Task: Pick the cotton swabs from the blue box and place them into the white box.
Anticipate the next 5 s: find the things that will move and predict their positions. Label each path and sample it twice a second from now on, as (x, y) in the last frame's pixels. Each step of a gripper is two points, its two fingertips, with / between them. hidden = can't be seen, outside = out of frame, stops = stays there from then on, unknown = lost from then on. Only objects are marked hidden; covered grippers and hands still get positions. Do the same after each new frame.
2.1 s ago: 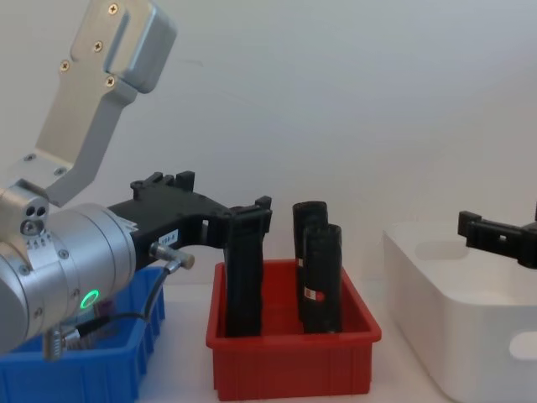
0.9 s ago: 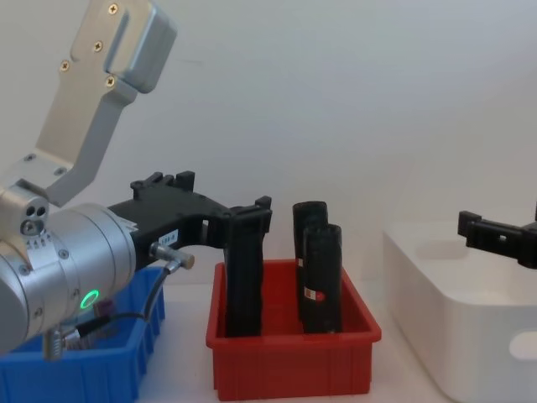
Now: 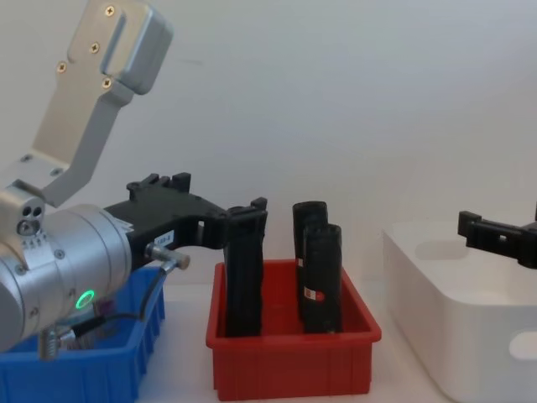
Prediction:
clear jar of swabs with light blue lid: (72, 331) (72, 331) (72, 331) (72, 331) (72, 331) (74, 330) (78, 325) (87, 308) (106, 269) (146, 237) (204, 219)
left gripper: (182, 181)/(260, 207) (129, 212)/(207, 236) (66, 253)/(139, 273) (32, 283)/(103, 304) (19, 296)/(89, 313) (44, 307)/(90, 318) (55, 302)/(96, 311) (68, 282)/(106, 291) (87, 234)/(126, 246) (127, 197)/(165, 210) (186, 175)/(221, 191)

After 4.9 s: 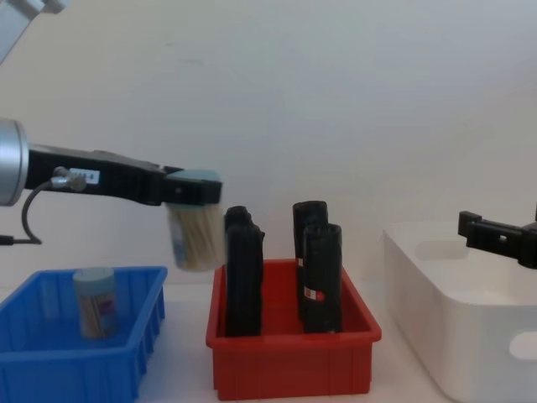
clear jar of swabs with light blue lid: (196, 220) (256, 215) (275, 214) (286, 213) (288, 213) (288, 211) (287, 210) (286, 208) (305, 202) (368, 190) (465, 179)
left gripper: (177, 176)/(213, 192) (242, 165)/(275, 182) (261, 162)/(295, 180) (272, 161)/(307, 179) (274, 160)/(309, 178) (274, 159)/(310, 179) (271, 158)/(312, 180) (268, 157)/(313, 181) stops
right gripper: (466, 223)/(535, 210) (462, 224)/(535, 211) (415, 240)/(487, 217) (363, 254)/(430, 224) (324, 255)/(388, 220) (296, 250)/(354, 216) (276, 241)/(324, 211) (256, 233)/(294, 207) (275, 223)/(314, 201) (337, 209)/(378, 190) (431, 195)/(472, 181)

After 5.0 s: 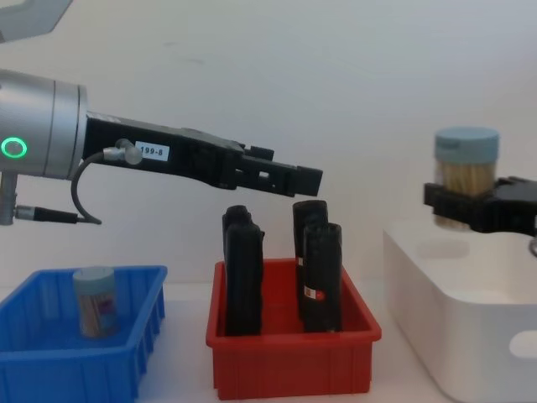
clear jar of swabs with light blue lid: (465, 179) (527, 199) (520, 240) (526, 328) (527, 346) stops
left gripper: (267, 157)/(315, 182) (267, 157)/(315, 182) (267, 157)/(315, 182) (267, 157)/(315, 182) (266, 157)/(314, 182) (257, 165)/(311, 194) (244, 174)/(305, 206) (224, 176)/(291, 206) (205, 178)/(278, 206) (188, 180)/(265, 206) (186, 180)/(264, 206)
right gripper: (431, 195)/(472, 181) (495, 212)/(535, 199) (490, 238)/(535, 228) (477, 237)/(535, 228) (475, 233)/(535, 224) (474, 232)/(535, 222) (472, 231)/(535, 219) (470, 228)/(535, 216) (467, 226)/(535, 213) stops

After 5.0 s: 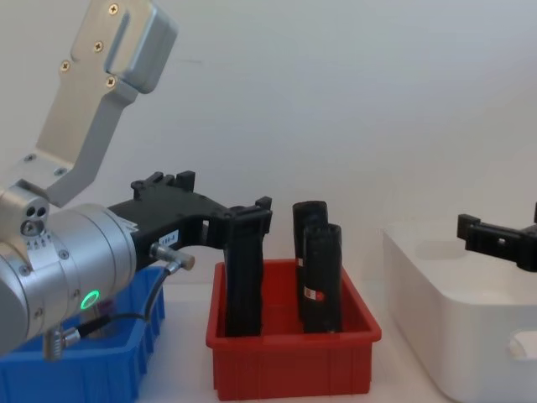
black roll of bags with red label: (322, 281) (322, 281) (322, 281) (322, 281) (322, 281) (322, 281) (322, 280) (321, 274) (356, 231) (401, 179) (475, 142)
right gripper: (465, 227)/(535, 212) (446, 239)/(521, 222) (409, 249)/(476, 230) (372, 259)/(431, 238) (339, 265)/(394, 243) (315, 270)/(365, 247) (309, 269)/(352, 248) (309, 260)/(340, 244) (348, 216)/(377, 200) (397, 162)/(425, 146) (473, 122)/(501, 108)

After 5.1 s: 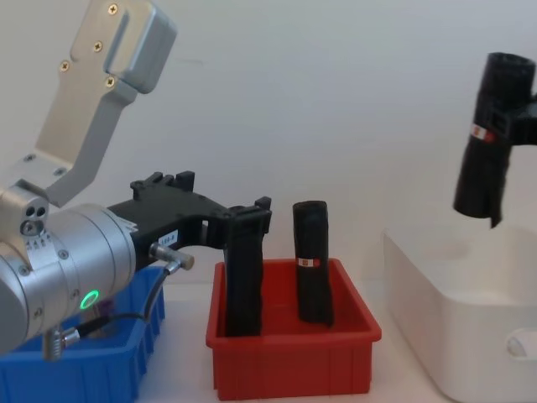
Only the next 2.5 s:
black roll of bags with red label: (493, 137) (530, 154) (535, 226) (534, 294) (522, 294) (519, 293)
right gripper: (492, 116)/(520, 102) (529, 135)/(534, 122) (528, 151)/(535, 141) (518, 163)/(535, 156) stops

